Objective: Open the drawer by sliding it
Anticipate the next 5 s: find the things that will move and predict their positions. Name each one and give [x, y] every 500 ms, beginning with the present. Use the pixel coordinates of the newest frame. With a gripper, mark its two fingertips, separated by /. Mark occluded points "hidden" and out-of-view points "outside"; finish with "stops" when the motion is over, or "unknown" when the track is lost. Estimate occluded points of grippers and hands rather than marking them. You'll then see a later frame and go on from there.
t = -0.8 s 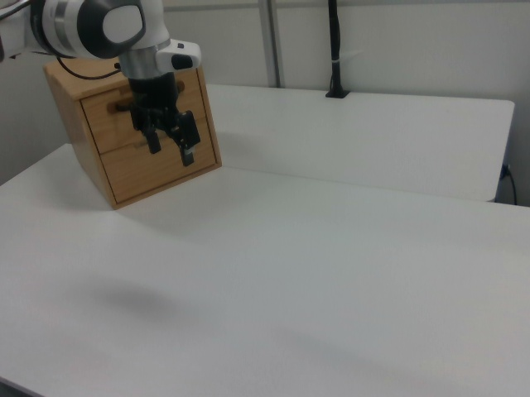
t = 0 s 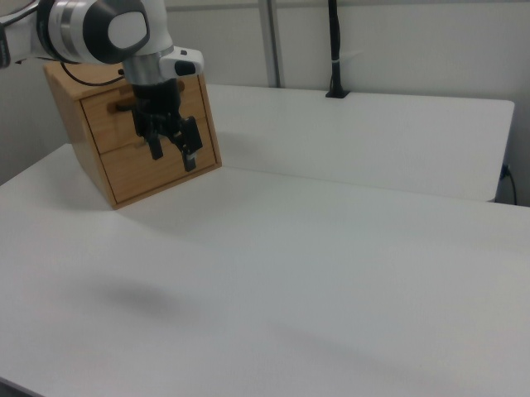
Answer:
wooden drawer with dark handle: [128, 95] [128, 95] [128, 95] [128, 95] [128, 95] [128, 95] [128, 95] [128, 95] [132, 98] [136, 101] [143, 107]
gripper: [191, 169]/[161, 159] [209, 166]/[184, 152] [202, 160]/[186, 139] [183, 138]/[170, 109] [169, 126]/[156, 96] [161, 118]/[151, 92] [154, 115]/[144, 91] [153, 106]/[150, 99] [154, 105]/[152, 99] [162, 111]/[160, 105] [176, 122]/[173, 116]

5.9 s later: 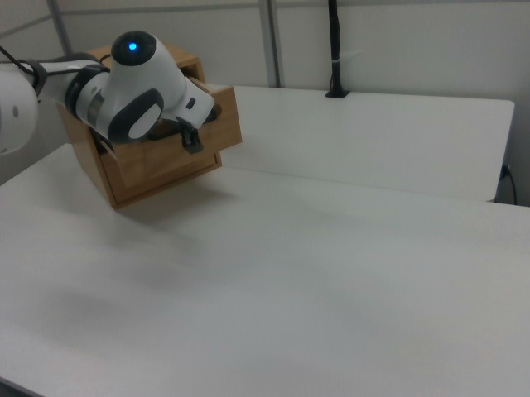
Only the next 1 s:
gripper: [199, 147]/[193, 121] [203, 157]/[185, 128] [193, 174]/[162, 165]

